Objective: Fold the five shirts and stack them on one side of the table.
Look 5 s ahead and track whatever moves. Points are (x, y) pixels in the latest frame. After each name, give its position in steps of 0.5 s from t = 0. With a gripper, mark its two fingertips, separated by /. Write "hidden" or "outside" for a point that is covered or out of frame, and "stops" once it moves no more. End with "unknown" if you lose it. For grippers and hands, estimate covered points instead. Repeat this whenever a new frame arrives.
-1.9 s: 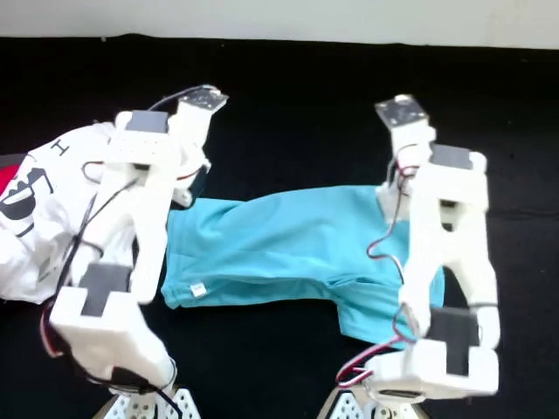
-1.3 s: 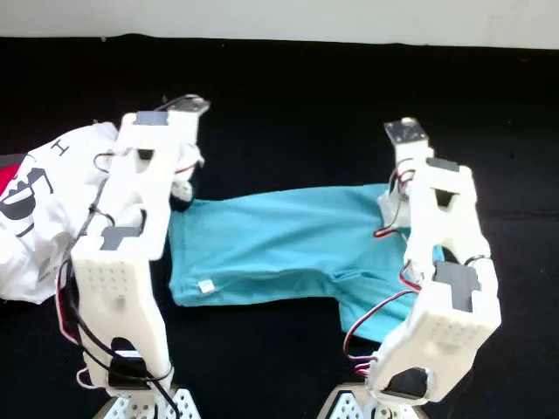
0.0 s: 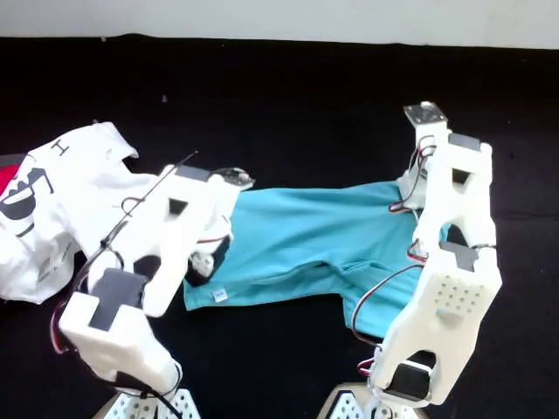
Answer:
left gripper: (196, 285)/(189, 279) (189, 244)/(182, 239) (197, 233)/(189, 229) (203, 254)/(195, 251) (205, 265)/(197, 262) stops
right gripper: (414, 215)/(423, 216) (421, 195)/(430, 197) (431, 184)/(440, 187) (405, 232)/(414, 233) (389, 268)/(397, 268) (382, 281)/(391, 280) (375, 289)/(383, 288) (370, 297)/(379, 296) (385, 299)/(394, 299) (390, 306)/(398, 306) (374, 302)/(383, 301)

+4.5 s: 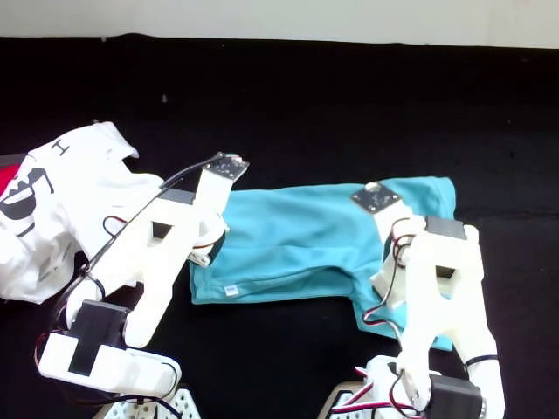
right gripper: (390, 306)/(398, 306) (374, 302)/(383, 301) (359, 303)/(368, 302) (376, 289)/(385, 289) (396, 308)/(404, 308) (401, 308)/(410, 309) (414, 316)/(422, 318) (423, 321)/(430, 324) (424, 322)/(432, 325) (457, 316)/(465, 320) (463, 327)/(471, 332)

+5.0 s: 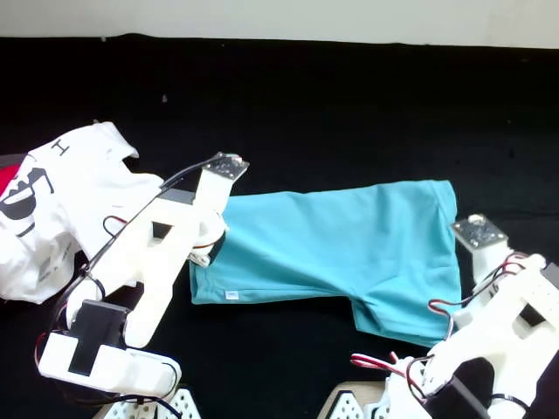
turquoise shirt: (335, 253) (335, 253) (336, 248) (337, 238) (342, 213) stops
left gripper: (205, 265)/(197, 262) (200, 256)/(192, 252) (206, 235)/(198, 232) (212, 214)/(205, 211) (217, 188)/(210, 186) (225, 224)/(218, 221) (216, 236)/(208, 232) (215, 255)/(208, 251) (213, 246)/(206, 242) (216, 246)/(208, 241) (200, 237)/(191, 232)
right gripper: (463, 327)/(471, 332) (473, 314)/(481, 319) (444, 266)/(453, 269) (423, 223)/(432, 225) (433, 202)/(442, 203) (443, 194)/(452, 196) (456, 198)/(465, 201) (449, 209)/(458, 212) (454, 211)/(463, 214) (454, 211)/(462, 213) (442, 217)/(451, 219)

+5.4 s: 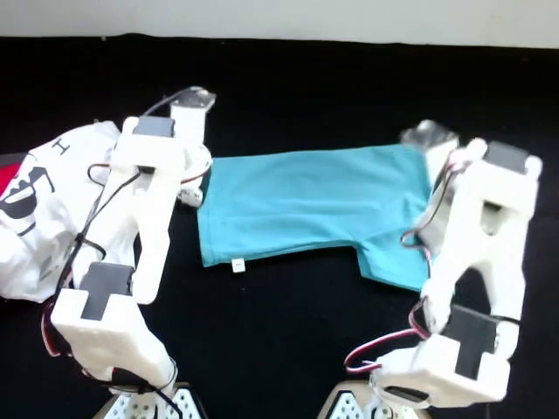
turquoise shirt: (338, 209) (338, 209) (338, 209) (338, 209) (338, 209) (338, 209) (338, 209) (337, 209) (329, 197) stops
left gripper: (195, 209)/(186, 205) (206, 224)/(198, 221) stops
right gripper: (431, 252)/(441, 255) (397, 276)/(419, 262) (396, 284)/(418, 258) (395, 286)/(416, 261) (395, 284)/(411, 266) (395, 281)/(406, 272) (400, 275)/(408, 271) (415, 260)/(422, 256) (412, 208)/(420, 204) (413, 172)/(421, 170) (416, 170)/(433, 168)

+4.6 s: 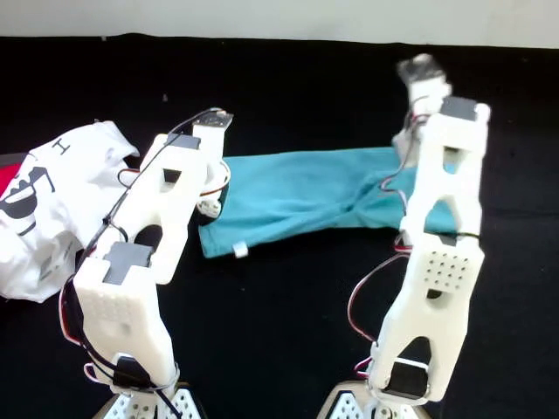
turquoise shirt: (327, 195) (327, 196) (327, 196) (327, 196) (327, 196) (327, 196) (326, 197) (325, 197) (296, 197) (330, 194) (352, 193)
left gripper: (206, 224)/(198, 221) (206, 224)/(198, 221) (206, 224)/(198, 221) (206, 224)/(198, 221) (211, 224)/(189, 221) (215, 223)/(180, 220) (218, 222)/(179, 220) (214, 220)/(207, 217) (183, 215)/(177, 213) (260, 190)/(253, 187) (341, 199)/(335, 194)
right gripper: (413, 166)/(422, 164) (417, 171)/(436, 169) (385, 204)/(397, 204) (373, 193)/(383, 192) (381, 207)/(391, 206) (389, 220)/(399, 220) (398, 240)/(409, 240) (415, 281)/(425, 283) (411, 320)/(420, 322) stops

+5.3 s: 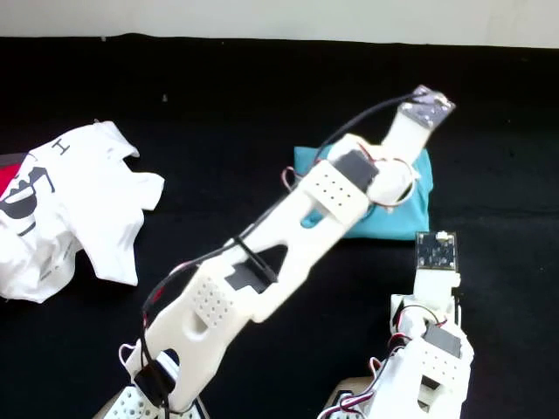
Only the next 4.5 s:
left gripper: (371, 209)/(365, 203) (378, 194)/(358, 179) (342, 196)/(328, 187) (378, 233)/(369, 227) (328, 193)/(319, 188) (260, 215)/(251, 211) (191, 237)/(183, 234) (193, 230)/(185, 228) (195, 224)/(187, 222) (197, 218)/(189, 216)
right gripper: (411, 320)/(420, 322) (411, 320)/(420, 322) (411, 320)/(420, 322) (411, 320)/(421, 322) (434, 309)/(444, 312) (391, 271)/(400, 272) (348, 234)/(357, 232) (370, 237)/(379, 236) (392, 239)/(401, 239) (414, 242)/(423, 243)

